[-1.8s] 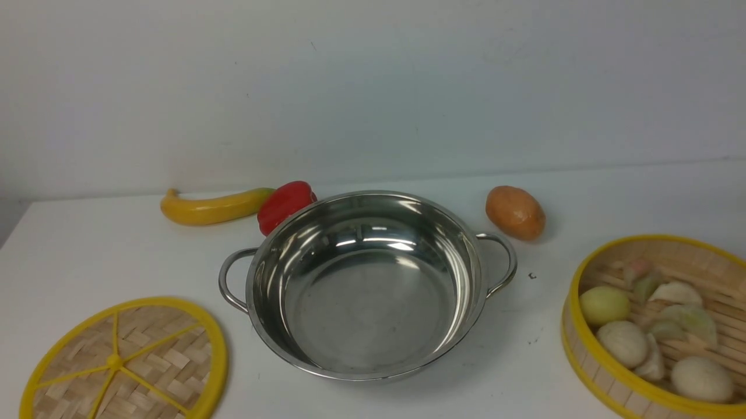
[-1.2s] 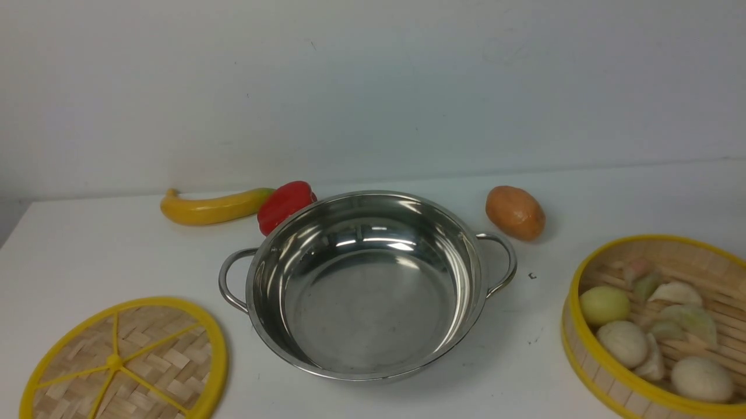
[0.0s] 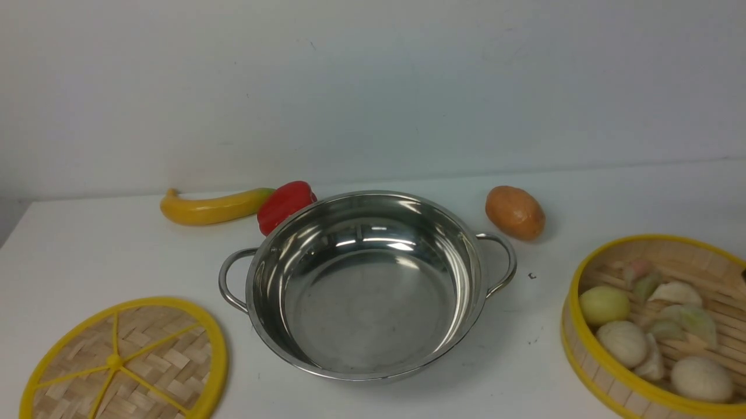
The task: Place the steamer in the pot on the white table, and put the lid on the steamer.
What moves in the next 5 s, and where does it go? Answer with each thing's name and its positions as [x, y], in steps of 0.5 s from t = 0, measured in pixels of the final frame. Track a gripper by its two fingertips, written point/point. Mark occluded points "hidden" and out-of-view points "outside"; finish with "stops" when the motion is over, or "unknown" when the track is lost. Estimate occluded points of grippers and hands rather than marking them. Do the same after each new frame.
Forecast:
bamboo steamer with dumplings: [669, 331] [669, 331] [669, 331] [671, 326] [652, 277] [633, 229] [545, 227] [450, 220] [381, 237] [371, 248] [371, 274]
robot's right gripper: outside outside outside outside outside [740, 198]/outside [630, 189]/[639, 188] [535, 167]/[543, 167] [454, 186]/[461, 185] [450, 200]/[457, 199] [443, 231]/[451, 230]

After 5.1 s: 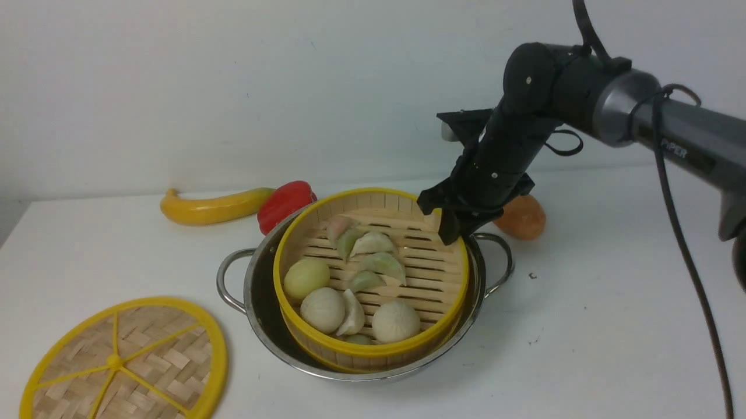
bamboo steamer with dumplings: [371, 279] [369, 284] [369, 284] [369, 284] [369, 284] [369, 284] [368, 282] [366, 277] [362, 274] [353, 276] [353, 276]
steel pot: [365, 285] [365, 285] [365, 285] [365, 285] [365, 285] [365, 285] [364, 284] [362, 281] [359, 278] [352, 277] [352, 277]
robot's right gripper: [443, 234]/[451, 233] [433, 234]/[449, 231] [420, 184]/[445, 179] [421, 199]/[432, 197] [432, 207]/[443, 203] [428, 221]/[441, 217] [433, 220]/[439, 217] [429, 231]/[435, 229] [425, 207]/[431, 205] [418, 218]/[424, 216] [415, 218]/[424, 215]

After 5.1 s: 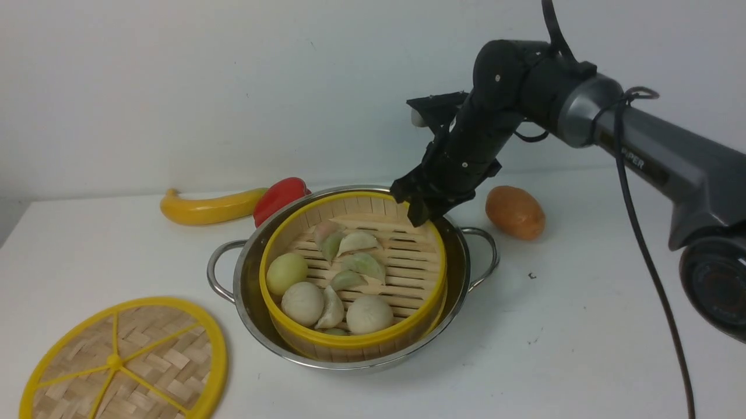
robot's right gripper: [412, 217]/[425, 214] [432, 130]/[454, 121] outside outside outside outside outside outside outside outside outside

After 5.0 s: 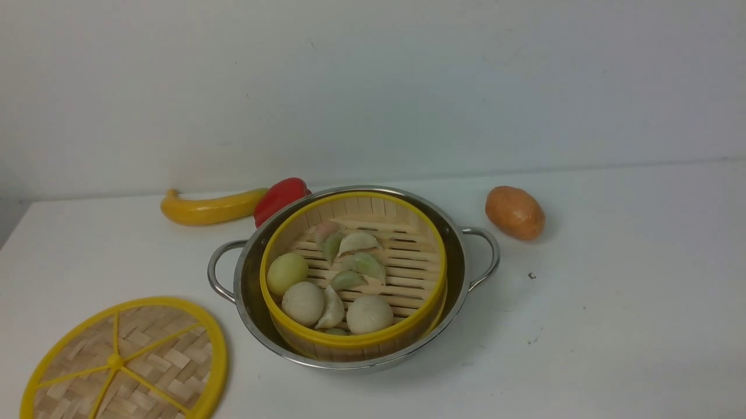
robot's left gripper: outside outside [21, 417]/[58, 412] [12, 401]/[31, 388] outside [16, 355]/[66, 355] [55, 354]/[106, 359] [69, 342]/[114, 337] [108, 355]/[143, 351] [104, 348]/[138, 345] [108, 362]/[142, 358]

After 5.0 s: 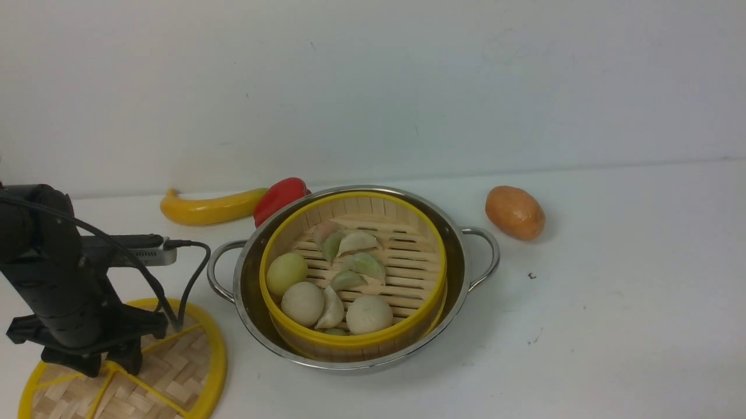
yellow-rimmed woven lid: [122, 374] [121, 376] [112, 366] [101, 351] [131, 323] [161, 294] [228, 223] [326, 236] [347, 261] stops
robot's left gripper: [108, 362]/[142, 359] [119, 360]/[131, 359] [118, 363]/[130, 361] [101, 320]/[113, 319] [88, 257]/[100, 256] [154, 253]/[165, 252] [218, 184]/[229, 184] [323, 197]/[333, 198] [349, 220]/[359, 221] [353, 228]/[363, 230] [355, 226]/[365, 228]

